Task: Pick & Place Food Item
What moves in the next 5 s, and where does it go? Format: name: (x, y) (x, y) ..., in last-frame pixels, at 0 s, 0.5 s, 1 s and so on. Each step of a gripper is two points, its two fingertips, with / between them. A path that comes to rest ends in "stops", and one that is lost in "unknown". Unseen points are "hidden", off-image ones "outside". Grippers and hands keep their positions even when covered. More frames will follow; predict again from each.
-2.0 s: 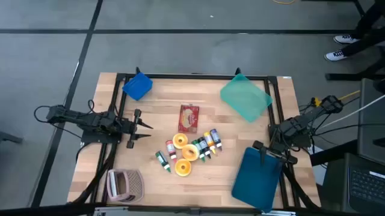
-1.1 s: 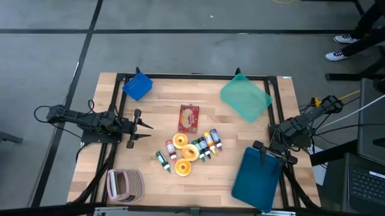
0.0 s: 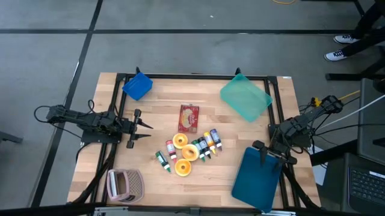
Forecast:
robot's left gripper: (153, 129)/(152, 136) (153, 129)/(152, 136) (153, 127)/(152, 133) (152, 122)/(152, 128) (152, 116)/(152, 123) (152, 114)/(153, 120) (155, 108)/(157, 116) (164, 104)/(165, 112) (182, 129)/(180, 137) (196, 143)/(192, 150) (196, 142)/(192, 149)
robot's right gripper: (272, 174)/(262, 168) (275, 171)/(265, 164) (242, 123)/(244, 114) (242, 121)/(244, 113) (243, 118)/(246, 110) (244, 115)/(246, 108) (243, 104)/(247, 96) (225, 98)/(232, 90) (224, 98)/(231, 90) stops

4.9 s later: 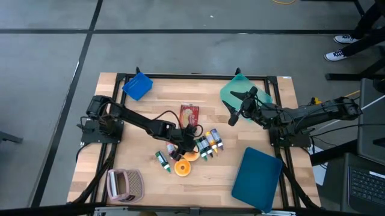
peach tape roll: (191, 152) (191, 152) (191, 152) (189, 151) (187, 129) (161, 83) (151, 80) (142, 77) stops
robot's left gripper: (196, 143)/(192, 150) (195, 143)/(191, 149) (194, 144)/(191, 150) (192, 148)/(192, 149) (194, 128)/(194, 129) (161, 78)/(161, 79) (137, 76)/(137, 76) stops

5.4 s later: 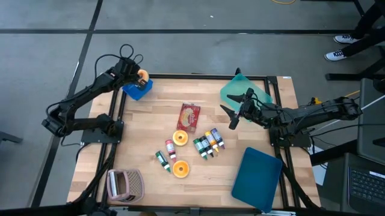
peach tape roll: (140, 77) (139, 77) (137, 77) (137, 78) (136, 84) (136, 88) hidden (137, 88) stops
yellow tape roll: (180, 138) (180, 138) (180, 138) (180, 138) (180, 138) (180, 138) (180, 138) (180, 138) (180, 138) (180, 131) (180, 115)
robot's left gripper: (137, 75)/(138, 75) (133, 75)/(134, 75) (133, 75)/(133, 75) (132, 74)/(136, 77) (134, 74)/(139, 79) (132, 75)/(138, 79) (158, 102)/(160, 108) (178, 132)/(177, 139) (182, 139)/(181, 146) (180, 135)/(180, 138) (186, 133)/(186, 133)

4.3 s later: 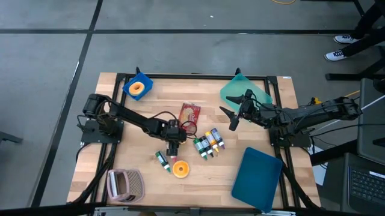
yellow tape roll: (180, 137) (180, 121) (174, 102) (145, 65) (135, 68) (135, 73) (134, 77) (135, 80) (138, 85) (140, 88) (140, 88)
robot's left gripper: (180, 136)/(180, 143) (184, 142)/(184, 142) (176, 102)/(176, 102) (148, 68)/(148, 69) (139, 72)/(139, 73) (138, 75)/(138, 76) (136, 81)/(137, 81) (137, 83)/(138, 83) (136, 82)/(139, 84) (135, 81)/(140, 85) (141, 86)/(144, 90)

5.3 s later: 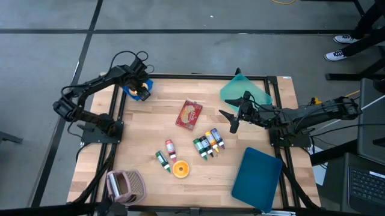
robot's left gripper: (140, 88)/(144, 92) (141, 89)/(143, 90) (140, 88)/(140, 88) (137, 85)/(137, 85) (138, 86)/(138, 86) (136, 85)/(139, 89) (143, 81)/(147, 86) (166, 112)/(165, 119) (181, 150)/(179, 157) (183, 158)/(182, 165) (183, 161)/(181, 168)

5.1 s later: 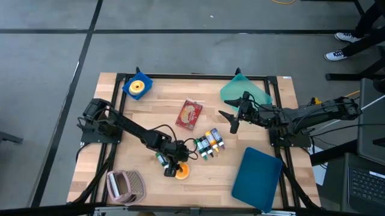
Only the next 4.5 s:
orange tape roll: (181, 170) (181, 170) (181, 170) (182, 170) (180, 150) (161, 107) (141, 88) (140, 88) (141, 80) (139, 76)
robot's left gripper: (184, 162)/(182, 169) (183, 160)/(181, 167) (183, 163)/(182, 169) (184, 165)/(183, 169) (187, 151)/(187, 152) (159, 98)/(159, 98) (135, 84)/(135, 84) (137, 85)/(137, 85) (143, 78)/(143, 78) (136, 74)/(137, 74)

